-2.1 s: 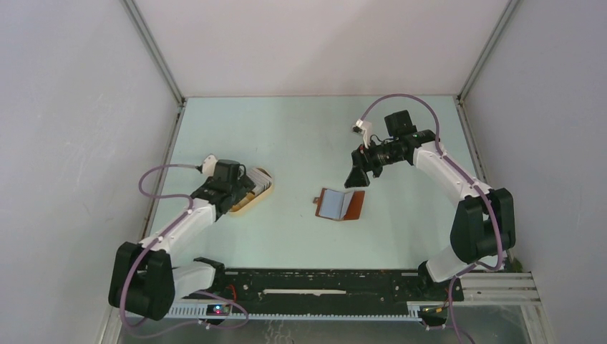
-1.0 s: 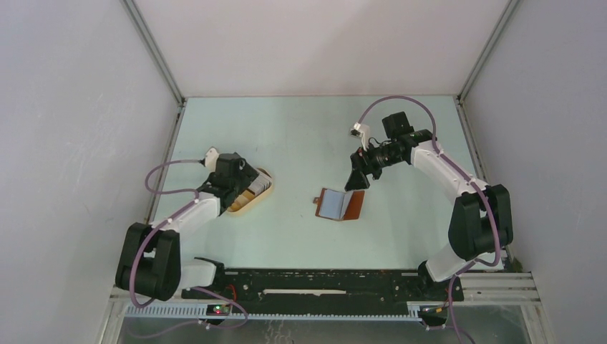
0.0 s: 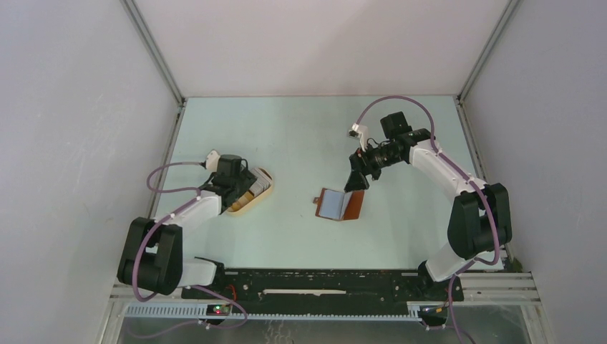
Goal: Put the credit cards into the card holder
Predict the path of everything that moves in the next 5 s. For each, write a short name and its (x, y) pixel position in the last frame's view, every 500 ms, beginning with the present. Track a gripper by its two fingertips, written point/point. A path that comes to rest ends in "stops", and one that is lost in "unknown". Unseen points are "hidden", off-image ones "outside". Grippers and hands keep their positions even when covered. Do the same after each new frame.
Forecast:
robot's left gripper: (243, 188)/(253, 177) (243, 189)/(253, 178) (241, 189)/(256, 175) (242, 185)/(262, 170) (243, 188)/(264, 174) (244, 188)/(263, 175) (244, 183)/(263, 170) (246, 181)/(259, 173) (249, 181)/(256, 177) stops

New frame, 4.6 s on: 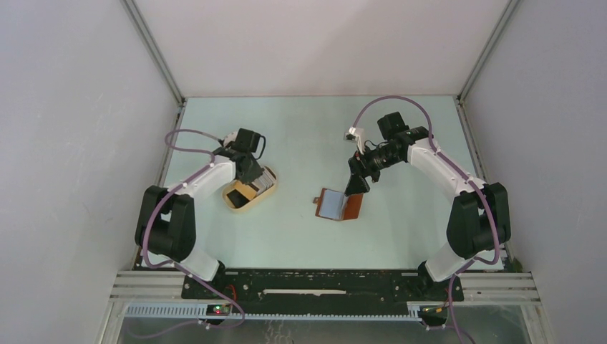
orange credit card with black stripe: (247, 191) (247, 191) (248, 192) (250, 191) (251, 190) (251, 190) (250, 190) (249, 188) (269, 185) (304, 186) (315, 187)
robot's left gripper: (254, 179)/(257, 177) (247, 183)/(258, 178) (243, 193)/(263, 184) (247, 189)/(263, 179) (249, 183)/(255, 179) (250, 181)/(252, 180) (249, 186)/(249, 186) (247, 185)/(247, 185) (263, 184)/(263, 184) (308, 189)/(308, 189) (322, 192)/(322, 192)

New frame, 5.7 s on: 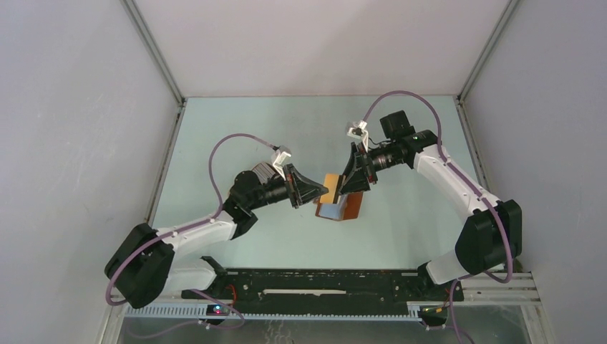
orange credit card with black stripe: (332, 188) (333, 191) (334, 194) (335, 196) (332, 194) (328, 188) (331, 192) (341, 200) (349, 200) stops
robot's left gripper: (328, 189)/(328, 189) (330, 190)/(330, 190) (330, 189)/(331, 191) (312, 180)/(319, 188) (290, 176)/(304, 185) (291, 183)/(304, 188) (295, 186)/(305, 190) (300, 189)/(308, 192) (311, 197)/(318, 199) (313, 204)/(321, 205) (315, 205)/(323, 205)
robot's right gripper: (339, 192)/(337, 184) (341, 185)/(340, 183) (341, 184)/(341, 184) (342, 190)/(342, 190) (338, 188)/(338, 188) (331, 183)/(331, 183) (334, 184)/(334, 184) (348, 198)/(348, 198) (357, 195)/(357, 195) stops

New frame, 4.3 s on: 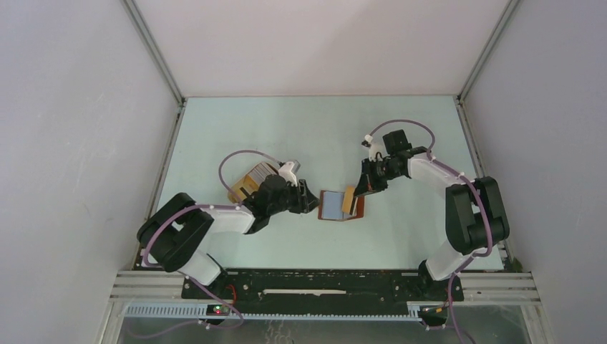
robot's left gripper: (313, 201)/(320, 202) (315, 205)/(323, 205) (318, 205)/(324, 205) (310, 199)/(319, 199) (295, 171)/(306, 172) (288, 171)/(308, 173) (301, 198)/(315, 201) (318, 206)/(328, 209) stops

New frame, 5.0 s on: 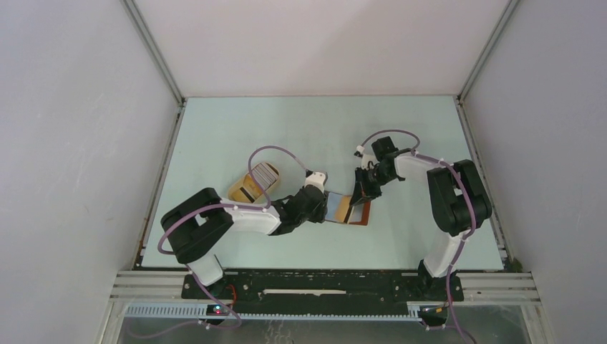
robot's left gripper: (318, 208)/(326, 210) (320, 209)/(327, 211) (321, 210)/(329, 212) (322, 211)/(330, 213) (325, 206)/(333, 209) (327, 204)/(335, 207) (329, 203)/(337, 206) (330, 207)/(338, 209) (343, 214)/(350, 217) (356, 214)/(363, 217) (353, 216)/(361, 218)
robot's right gripper: (351, 205)/(351, 205) (348, 204)/(348, 204) (346, 204)/(347, 204) (344, 202)/(346, 202) (342, 201)/(348, 201) (342, 202)/(350, 202) (342, 204)/(351, 202) stops

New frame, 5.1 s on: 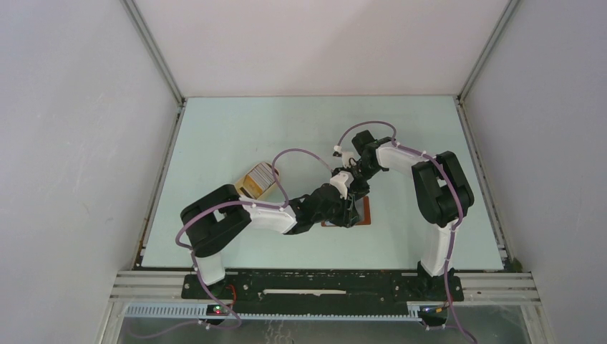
robot's left gripper: (353, 216)/(361, 219) (352, 214)/(359, 217) (349, 212)/(356, 215) (354, 211)/(361, 214) (350, 213)/(357, 216) (345, 214)/(353, 216) (345, 211)/(354, 213) (341, 206)/(349, 209) (325, 201)/(331, 203) (306, 191)/(323, 195) (289, 182)/(307, 185)

